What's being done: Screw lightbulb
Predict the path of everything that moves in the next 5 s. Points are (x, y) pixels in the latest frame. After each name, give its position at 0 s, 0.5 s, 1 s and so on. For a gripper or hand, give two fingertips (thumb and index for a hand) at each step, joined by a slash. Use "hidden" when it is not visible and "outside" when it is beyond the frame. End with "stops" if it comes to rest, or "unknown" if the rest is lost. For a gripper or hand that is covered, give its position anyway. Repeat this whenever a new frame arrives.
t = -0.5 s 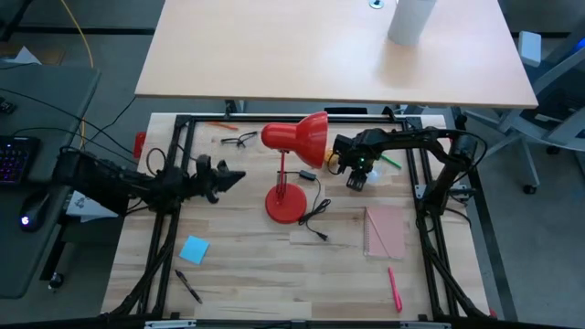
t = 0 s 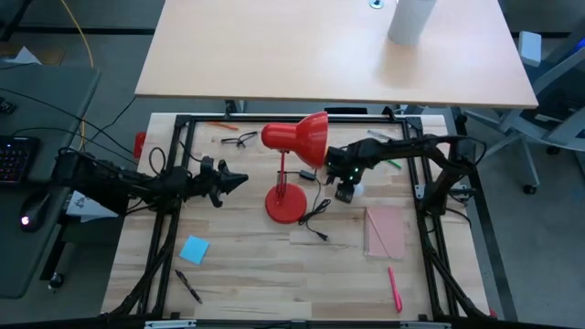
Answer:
white light bulb: (353, 188) (345, 203) (336, 217) (328, 231) (329, 226) (329, 221) (330, 217) stops
robot's right gripper: (345, 191)/(348, 184) (334, 205)/(334, 198) (345, 202)/(348, 196) (344, 210)/(345, 199) (342, 214)/(340, 197) (349, 203)/(348, 185) (349, 205)/(350, 182) (363, 204)/(363, 182) (367, 197)/(367, 174) stops

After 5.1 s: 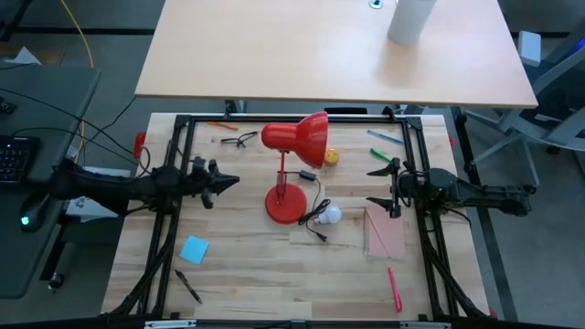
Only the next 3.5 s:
human hand: outside outside outside outside (3, 239)/(20, 236) (12, 223)/(30, 220) (24, 203)/(42, 200) (27, 199)/(45, 196)
robot's left gripper: (240, 180)/(240, 180) (230, 184)/(230, 184) stops

